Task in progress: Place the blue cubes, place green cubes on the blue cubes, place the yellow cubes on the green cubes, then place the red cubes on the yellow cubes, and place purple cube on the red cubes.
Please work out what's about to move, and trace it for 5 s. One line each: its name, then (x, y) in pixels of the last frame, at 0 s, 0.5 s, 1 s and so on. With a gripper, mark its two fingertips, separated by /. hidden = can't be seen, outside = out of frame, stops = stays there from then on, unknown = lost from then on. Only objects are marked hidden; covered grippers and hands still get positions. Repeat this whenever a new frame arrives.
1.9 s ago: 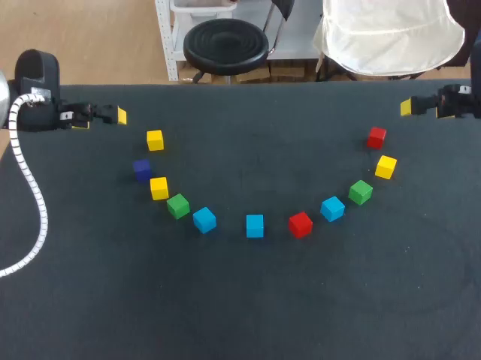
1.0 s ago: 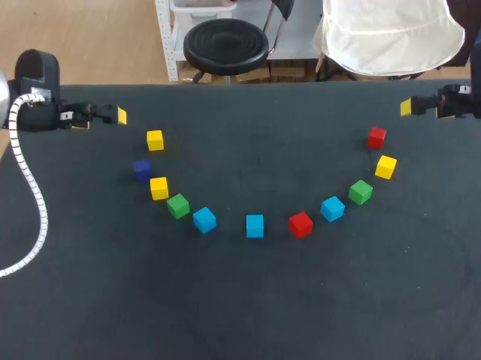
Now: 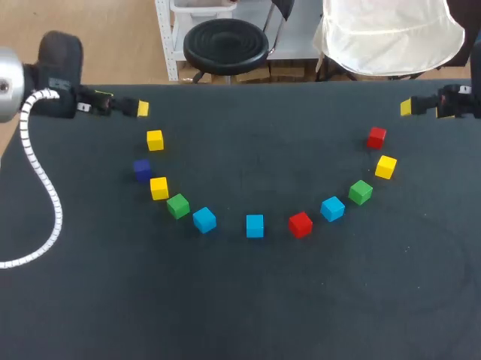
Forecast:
robot's left gripper: (111, 101)/(144, 109) (121, 99)/(141, 124) (151, 97)/(157, 132) (169, 112)/(163, 150) (173, 108)/(165, 143) (172, 97)/(170, 128) stops
robot's right gripper: (405, 112)/(438, 115) (405, 112)/(438, 115) (405, 112)/(438, 115) (405, 112)/(438, 115) (405, 112)/(438, 115) (405, 112)/(438, 115) (375, 110)/(407, 105) (334, 128)/(357, 107) (336, 133)/(348, 110) (305, 199)/(300, 163) (290, 219)/(284, 180)

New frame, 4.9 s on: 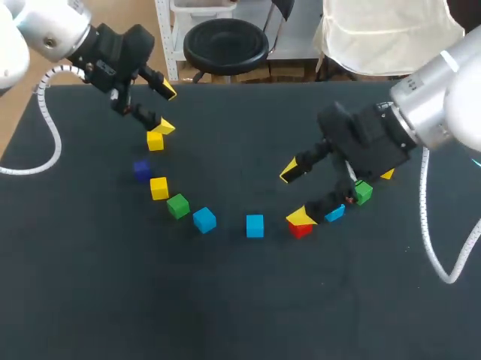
light blue cube: (255, 227) (255, 227) (255, 227) (255, 227) (255, 227) (255, 227) (255, 227) (255, 227) (255, 227) (255, 227) (260, 211)
robot's right gripper: (291, 219)/(285, 180) (272, 235)/(263, 198) (263, 240)/(258, 206) (275, 240)/(269, 206) (270, 244)/(258, 206) (276, 255)/(268, 215) (268, 240)/(259, 201) (260, 241)/(252, 205) (258, 246)/(251, 210) (258, 237)/(254, 216) (258, 220)/(256, 207)

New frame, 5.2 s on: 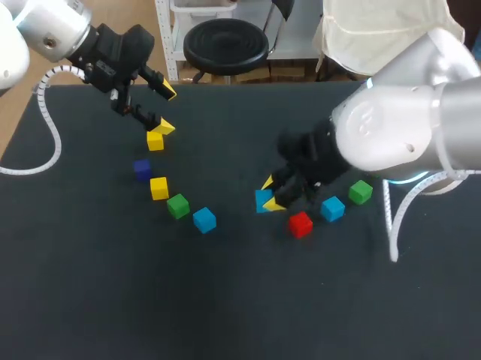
light blue cube: (264, 201) (273, 190) (271, 187) (268, 185) (264, 185) (264, 184) (266, 180) stops
robot's right gripper: (266, 207)/(265, 195) (276, 196)/(274, 184) (271, 194)/(269, 182) (271, 190)/(269, 179) (267, 189)/(265, 178) (267, 190)/(265, 179) (269, 184)/(267, 173) stops

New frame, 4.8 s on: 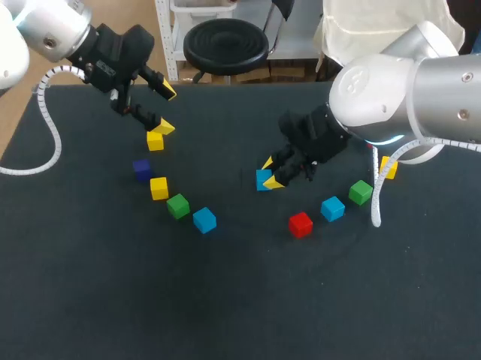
robot's right gripper: (267, 185)/(265, 174) (266, 184)/(265, 173) (267, 185)/(265, 174) (266, 184)/(265, 174) (267, 188)/(264, 168) (283, 188)/(276, 156) (307, 203)/(298, 169) (318, 212)/(312, 176) (349, 217)/(329, 182) (348, 225)/(324, 194) (344, 224)/(327, 201)

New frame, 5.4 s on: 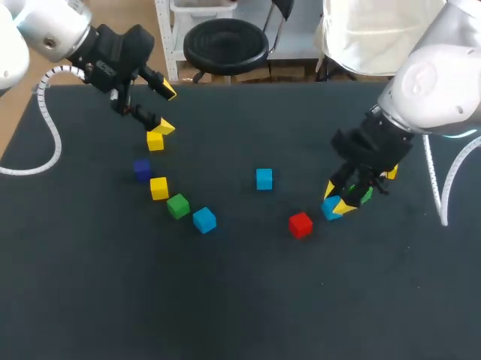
light blue cube: (332, 208) (326, 204) (321, 200) (315, 196) (315, 195) (314, 193) (314, 191) (309, 183) (302, 176) (298, 174) (293, 175)
robot's right gripper: (336, 211)/(329, 201) (324, 198)/(322, 187) (319, 195)/(316, 183) (321, 204)/(315, 173) (328, 209)/(319, 179) (320, 202)/(310, 178) (316, 195)/(311, 183) (311, 188)/(309, 177) (301, 178)/(299, 168) (298, 177)/(296, 166) (288, 182)/(286, 172)

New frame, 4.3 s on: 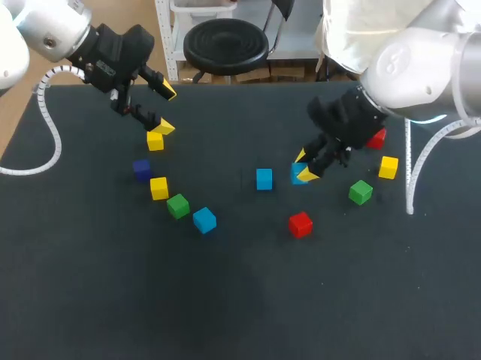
light blue cube: (300, 173) (295, 175) (290, 176) (285, 177) stops
robot's right gripper: (301, 178)/(299, 167) (290, 180)/(287, 170) (287, 184)/(284, 174) stops

